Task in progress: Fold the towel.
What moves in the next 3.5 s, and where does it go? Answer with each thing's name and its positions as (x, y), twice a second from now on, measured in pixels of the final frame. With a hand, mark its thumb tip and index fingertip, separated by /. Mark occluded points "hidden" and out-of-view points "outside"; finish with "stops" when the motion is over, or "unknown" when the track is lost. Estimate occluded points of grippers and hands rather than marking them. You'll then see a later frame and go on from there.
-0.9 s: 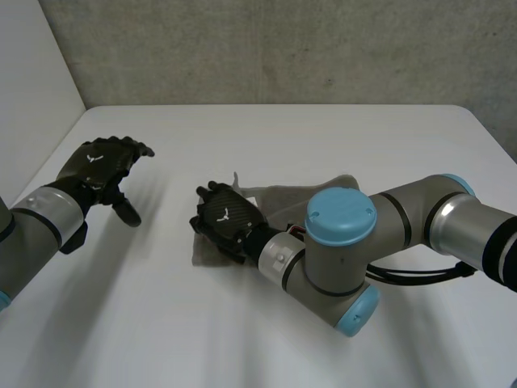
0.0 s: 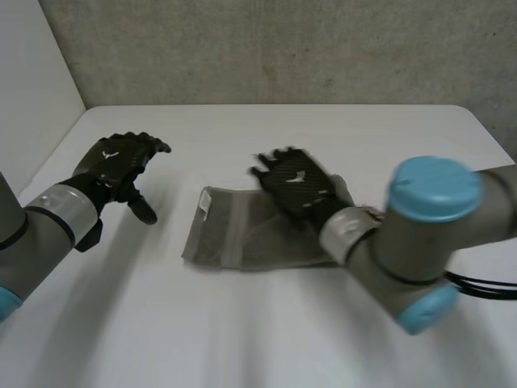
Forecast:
gray towel: (273, 226) (273, 226) (316, 236) (279, 246) stops
left hand: (152, 221)/(169, 150) (182, 230)/(200, 157) (181, 233)/(199, 160) (180, 230)/(197, 158) (188, 223)/(202, 150) (235, 251)/(241, 182) (246, 252)/(250, 184) (198, 201)/(198, 127)
right hand: (283, 220)/(251, 170) (355, 242)/(346, 230) (406, 236)/(397, 217) (246, 269)/(232, 252) (252, 271)/(231, 240) (301, 271)/(281, 217) (316, 248)/(298, 180) (360, 184)/(352, 104)

